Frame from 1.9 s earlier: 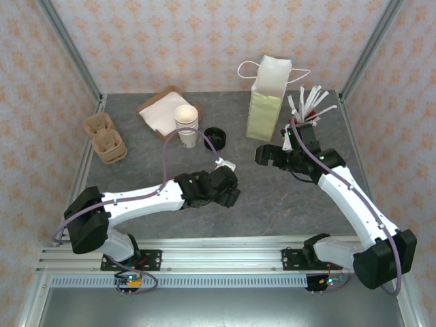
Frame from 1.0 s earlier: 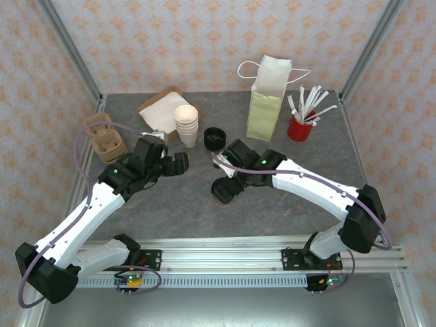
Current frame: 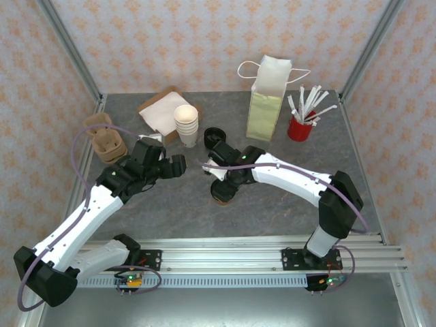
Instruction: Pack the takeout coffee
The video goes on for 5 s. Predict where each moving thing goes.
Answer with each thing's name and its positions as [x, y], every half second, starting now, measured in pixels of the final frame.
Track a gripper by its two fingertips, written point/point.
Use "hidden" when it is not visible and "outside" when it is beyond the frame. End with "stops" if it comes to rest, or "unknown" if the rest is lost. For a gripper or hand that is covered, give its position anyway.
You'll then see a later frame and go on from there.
robot's right gripper: [221, 195]/[230, 182] [222, 194]/[230, 182] [223, 194]/[230, 183] [222, 192]/[231, 180] [223, 192]/[235, 177] [221, 189]/[234, 174] [223, 180]/[244, 170] [216, 182]/[238, 173] [227, 182]/[248, 182] [219, 179]/[242, 173] [219, 184]/[242, 180]

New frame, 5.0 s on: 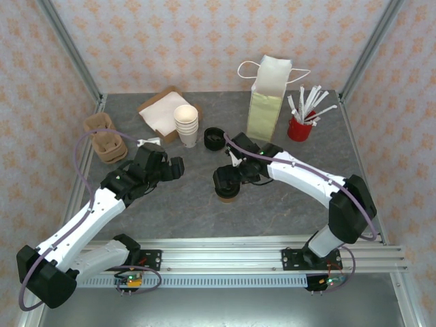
coffee cup with black lid: [227, 189] [223, 190] [213, 193] [203, 195] stops
paper bag with white handles: [268, 99] [268, 99] [268, 99] [268, 99] [268, 99] [268, 99] [266, 122] [264, 146] [256, 154] stops
robot's left gripper: [154, 165]/[178, 163] [150, 165]/[174, 161] [139, 165]/[164, 160] [149, 163]/[171, 158] [171, 147]/[194, 146] [171, 145]/[194, 144] [167, 144]/[190, 143] [155, 145]/[180, 142] [153, 145]/[178, 142] [121, 140]/[146, 131] [82, 143]/[101, 129]
robot's right gripper: [219, 183]/[241, 178] [212, 187]/[234, 185] [194, 194]/[215, 192] [217, 158]/[240, 157] [281, 82]/[299, 86] [283, 89]/[291, 91] [284, 95]/[284, 95] [283, 134]/[283, 134] [276, 147]/[276, 147] [269, 145]/[287, 144] [263, 133]/[281, 129]

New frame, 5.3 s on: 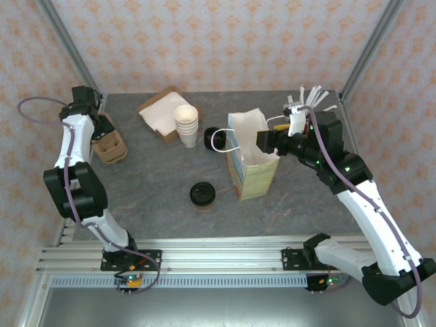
brown pulp cup carrier: [104, 136] [104, 136] [104, 136] [104, 136] [104, 134] [104, 134] [99, 129] [124, 123] [146, 126] [159, 135] [164, 143]
robot's left gripper: [91, 140]/[105, 131] [97, 137]/[109, 131] [98, 137]/[110, 131] [99, 137]/[110, 132] [99, 137]/[108, 133] [99, 137]/[107, 133] [97, 131]/[104, 128] [99, 123]/[106, 119] [150, 128]/[159, 125] [151, 140]/[160, 139] [161, 141]/[169, 140]
robot's right gripper: [257, 133]/[274, 129] [255, 133]/[271, 128] [255, 134]/[271, 130] [254, 135]/[270, 130] [253, 135]/[269, 130] [253, 135]/[269, 130] [253, 135]/[268, 131] [255, 133]/[271, 130] [259, 129]/[276, 128] [267, 126]/[287, 124] [250, 128]/[269, 123]

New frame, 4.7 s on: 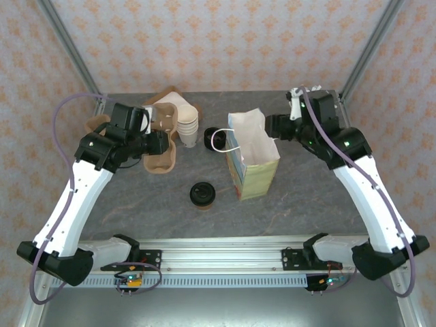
brown pulp cup carrier: [162, 138] [163, 154] [166, 180] [171, 192] [173, 195] stops
robot's left gripper: [157, 141]/[165, 140] [158, 143]/[166, 142] [165, 184]/[173, 183] [168, 194]/[179, 192] [167, 196]/[180, 194] [139, 161]/[154, 155] [116, 150]/[131, 140] [109, 146]/[124, 136] [105, 146]/[120, 135] stops
robot's right gripper: [270, 121]/[290, 119] [237, 135]/[255, 128] [231, 135]/[248, 127] [231, 137]/[248, 130] [232, 137]/[248, 130] [192, 163]/[208, 154] [175, 184]/[190, 176] [164, 190]/[177, 186] [168, 194]/[180, 191] stops

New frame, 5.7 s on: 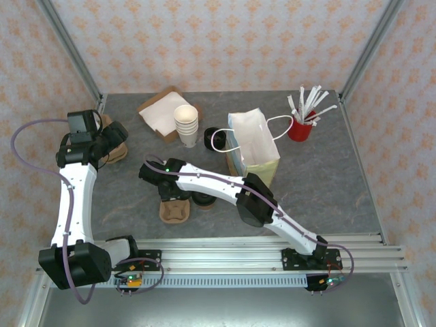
brown pulp cup carrier: [174, 196] [171, 193] [168, 190] [180, 177] [214, 149] [247, 120] [260, 114] [261, 117] [260, 119] [259, 124] [257, 129]
robot's left gripper: [106, 142]/[120, 131] [107, 143]/[122, 132] [107, 143]/[122, 132] [105, 140]/[120, 128] [115, 131]/[129, 121] [180, 132]/[194, 128] [213, 116]/[228, 118] [225, 112]/[240, 117] [231, 116]/[240, 119] stops
robot's right gripper: [170, 196]/[182, 194] [171, 196]/[180, 194] [171, 195]/[179, 194] [161, 179]/[169, 178] [186, 142]/[195, 140] [255, 106]/[264, 106] [258, 112]/[267, 111] [258, 116]/[267, 115] [257, 119]/[265, 118] [253, 124]/[261, 123] [254, 130]/[262, 129]

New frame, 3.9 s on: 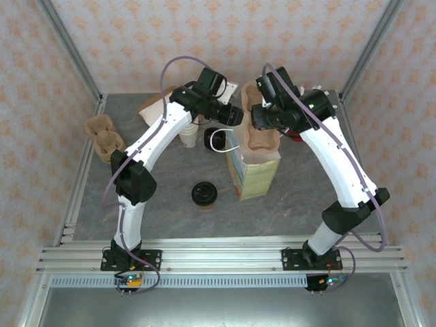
brown pulp cup carrier: [260, 119] [259, 123] [258, 128] [256, 132] [255, 134] [253, 138] [254, 143] stops
robot's left gripper: [230, 116]/[240, 119] [232, 117]/[240, 119] [229, 115]/[238, 117] [227, 114]/[238, 116] [223, 112]/[233, 113] [223, 110]/[233, 110] [221, 105]/[231, 105] [221, 105]/[231, 105] [220, 109]/[231, 110] [225, 113]/[236, 114] [227, 115]/[237, 116]
robot's right gripper: [257, 118]/[266, 117] [253, 122]/[261, 121] [254, 130]/[262, 128] [253, 132]/[261, 130] [252, 133]/[259, 132] [250, 138]/[257, 136] [251, 144]/[258, 142] stops

